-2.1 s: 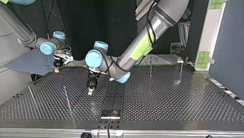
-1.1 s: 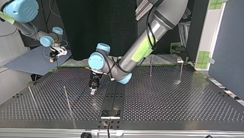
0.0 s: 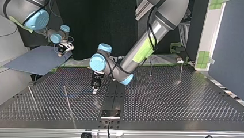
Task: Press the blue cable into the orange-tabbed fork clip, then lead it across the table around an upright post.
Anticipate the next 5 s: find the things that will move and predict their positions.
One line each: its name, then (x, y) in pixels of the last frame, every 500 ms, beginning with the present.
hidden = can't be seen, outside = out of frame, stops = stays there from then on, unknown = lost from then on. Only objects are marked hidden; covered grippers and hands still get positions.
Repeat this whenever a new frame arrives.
blue cable: (70, 97) (70, 96) (71, 96) (74, 95) (76, 95) (78, 94) (80, 94) (81, 93) stops
robot's left gripper: (94, 91) (93, 90) (92, 90) (97, 90) (93, 89) (87, 81) (92, 78) (85, 75) (78, 76) (77, 79) (75, 85)

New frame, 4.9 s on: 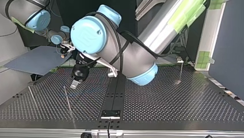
robot's left gripper: (75, 83) (82, 85) (96, 78) (102, 78) (100, 78) (99, 78) (103, 78) (104, 79) (101, 74) (105, 70) (111, 62)

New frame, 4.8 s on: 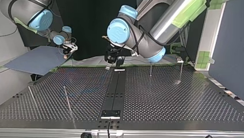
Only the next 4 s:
robot's left gripper: (108, 65) (115, 59) (120, 53) (123, 46) (127, 41) (131, 35) stops

